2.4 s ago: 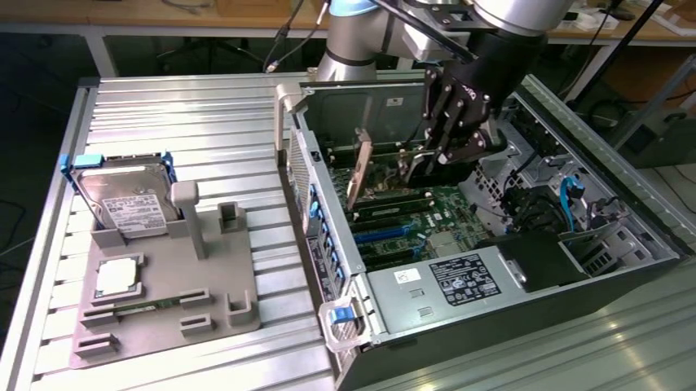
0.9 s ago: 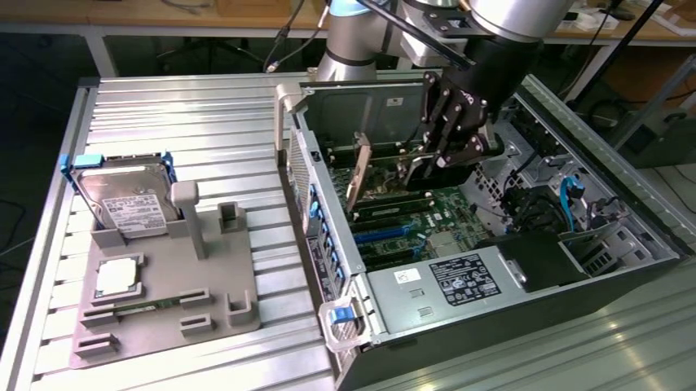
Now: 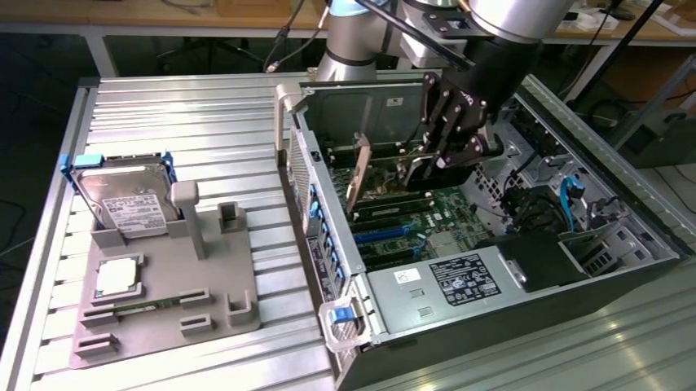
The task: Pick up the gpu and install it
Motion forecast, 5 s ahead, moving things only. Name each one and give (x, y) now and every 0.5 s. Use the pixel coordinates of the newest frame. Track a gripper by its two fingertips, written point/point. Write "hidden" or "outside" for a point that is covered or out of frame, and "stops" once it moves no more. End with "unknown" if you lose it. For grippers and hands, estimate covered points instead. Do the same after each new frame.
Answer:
graphics card with metal bracket: (409, 175) (408, 176) (408, 177) (407, 178) (407, 179) (407, 179) (405, 181) (404, 183) (402, 185) stops
black two-finger gripper: (427, 175)/(424, 166) (427, 176)/(424, 167) (426, 177)/(423, 168) (426, 178)/(423, 169) (426, 179)/(422, 170) (425, 179)/(422, 171) (423, 181)/(420, 173) (421, 184)/(418, 175) (420, 186)/(416, 177) stops

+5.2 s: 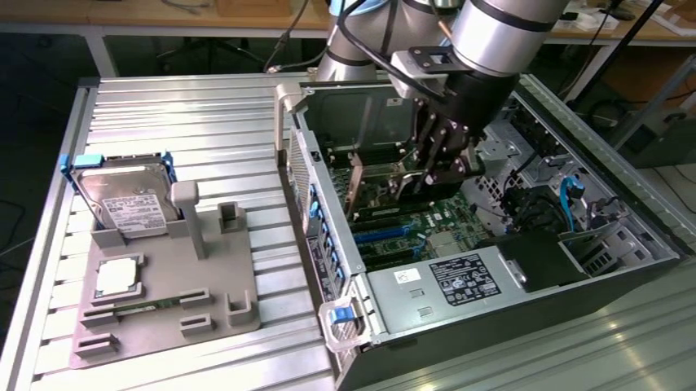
graphics card with metal bracket: (400, 189) (399, 191) (399, 192) (398, 194) (397, 196) (397, 198) (396, 199) stops
black two-finger gripper: (418, 190)/(414, 181) (417, 192)/(414, 184) (416, 195)/(412, 186) (414, 197)/(411, 188) (414, 198)/(410, 190) (413, 200)/(410, 191) (412, 202)/(409, 193) stops

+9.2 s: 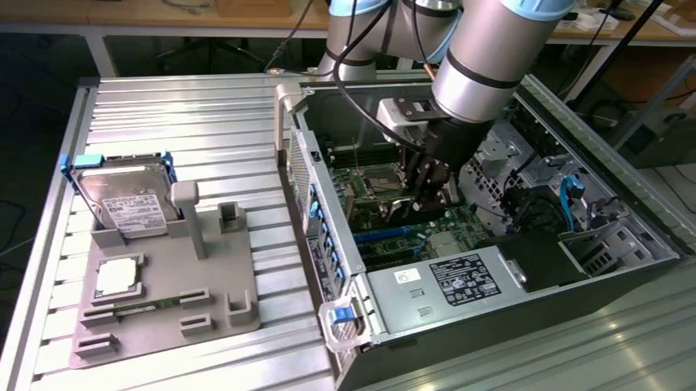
graphics card with metal bracket: (390, 212) (390, 213) (390, 213) (390, 213) (390, 214) (389, 215) (388, 216) (385, 219) (380, 222) (376, 225) (372, 229)
black two-finger gripper: (406, 214)/(403, 205) (406, 215)/(403, 206) (406, 215)/(403, 207) (406, 216)/(403, 207) (405, 217)/(403, 208) (404, 217)/(402, 209) (404, 218)/(401, 209) (400, 221)/(398, 212) (395, 224)/(393, 215) (391, 227)/(388, 219) (386, 231)/(384, 222)

